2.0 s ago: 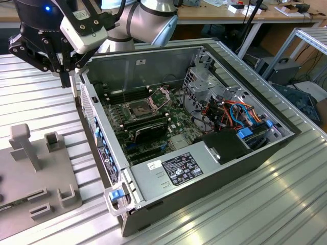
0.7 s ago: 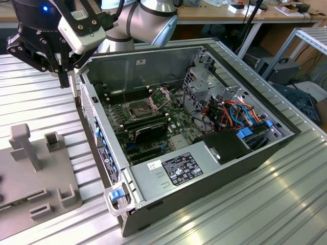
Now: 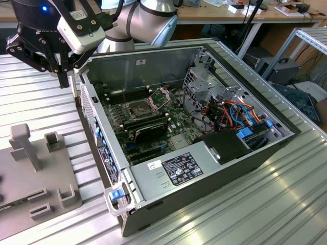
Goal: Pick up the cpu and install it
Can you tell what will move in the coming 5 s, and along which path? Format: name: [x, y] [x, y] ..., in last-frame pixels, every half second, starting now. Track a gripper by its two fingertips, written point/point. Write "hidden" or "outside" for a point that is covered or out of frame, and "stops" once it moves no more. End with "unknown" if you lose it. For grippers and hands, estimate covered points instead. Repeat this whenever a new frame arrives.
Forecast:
gripper: [65, 86]/[65, 86] [65, 86]/[64, 86] [63, 86]/[63, 86] [61, 87]/[61, 87] [61, 87]/[61, 87] [60, 87]/[60, 87] [58, 87]/[58, 87] [53, 88]/[53, 88] [47, 89]/[47, 89] [42, 90]/[41, 90] [36, 91]/[35, 91]

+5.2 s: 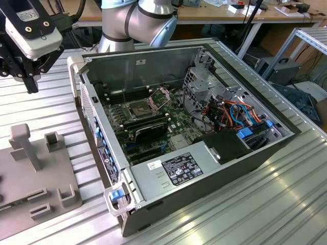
gripper: [34, 91]/[33, 91] [29, 92]/[28, 92] [25, 93]/[25, 93] [25, 93]/[25, 93] [25, 93]/[25, 93] [24, 93]/[24, 93] [18, 94]/[18, 94] [10, 96]/[10, 96] [1, 98]/[1, 98] outside outside

